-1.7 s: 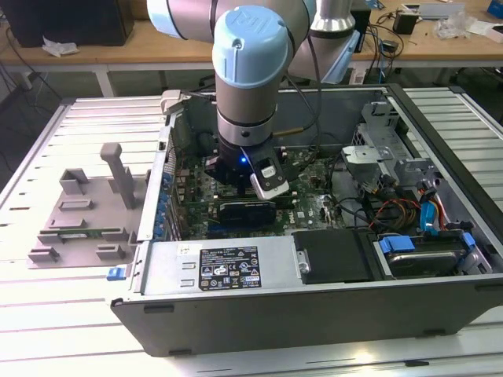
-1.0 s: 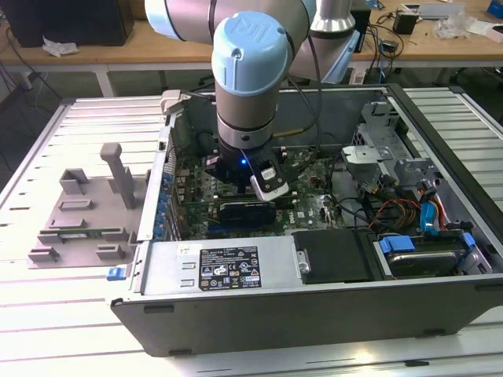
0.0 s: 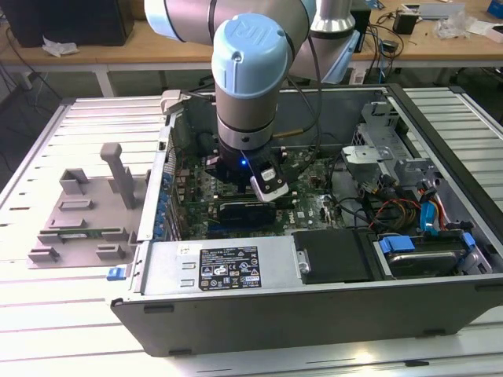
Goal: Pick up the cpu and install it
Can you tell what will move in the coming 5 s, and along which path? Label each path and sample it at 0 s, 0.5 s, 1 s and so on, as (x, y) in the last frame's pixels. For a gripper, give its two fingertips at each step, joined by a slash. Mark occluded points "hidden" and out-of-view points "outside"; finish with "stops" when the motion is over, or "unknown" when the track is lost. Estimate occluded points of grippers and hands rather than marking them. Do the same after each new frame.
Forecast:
gripper: (242, 189)/(241, 189) (242, 190)/(241, 190) (242, 191)/(242, 191) (242, 192)/(242, 192) (242, 190)/(242, 190) (242, 189)/(242, 189) (242, 189)/(242, 189) (242, 186)/(242, 186) (242, 184)/(242, 184) (243, 178)/(243, 178) (243, 171)/(243, 171)

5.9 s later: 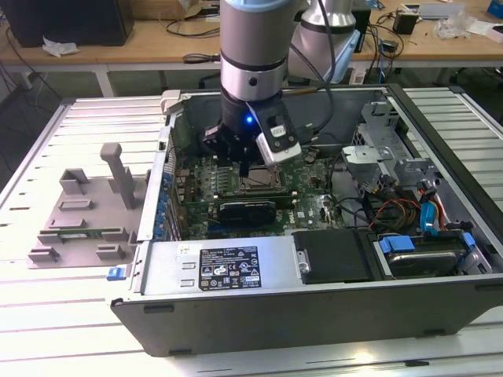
gripper: (244, 175)/(244, 175) (249, 176)/(249, 176) (252, 178)/(252, 178) (252, 181)/(251, 181) (251, 183)/(250, 183) (253, 181)/(252, 181) (252, 181)/(252, 181) (245, 184)/(245, 184) (244, 188)/(243, 188) (243, 190)/(243, 190) (240, 191)/(239, 191)

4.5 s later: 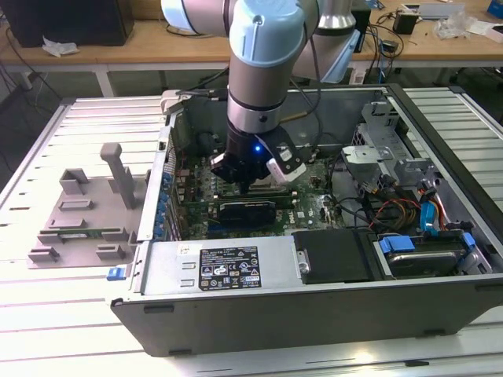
gripper: (243, 190)/(243, 190) (240, 191)/(239, 191) (238, 190)/(238, 190) (238, 191)/(237, 191) (237, 191)/(237, 191) (237, 190)/(236, 190) (237, 189)/(236, 189) (237, 180)/(236, 180) (237, 170)/(236, 170) (237, 166)/(237, 166) (238, 170)/(238, 170)

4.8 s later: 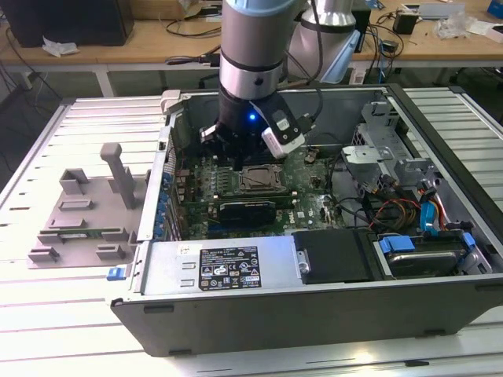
gripper: (238, 169)/(237, 169) (238, 173)/(238, 173) (239, 174)/(239, 174) (243, 176)/(242, 176) (251, 178)/(250, 178) (252, 174)/(251, 174) (252, 178)/(252, 178) (252, 182)/(251, 182) (247, 185)/(247, 185) (244, 187)/(244, 187) (242, 188)/(242, 188)

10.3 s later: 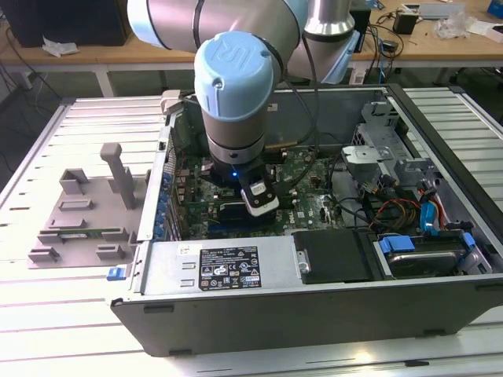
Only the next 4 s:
gripper: (239, 191)/(238, 191) (238, 190)/(237, 190) (237, 191)/(237, 191) (236, 191)/(236, 191) (236, 188)/(235, 188) (235, 182)/(235, 182) (241, 184)/(241, 184) (252, 184)/(251, 184) (259, 179)/(259, 179)

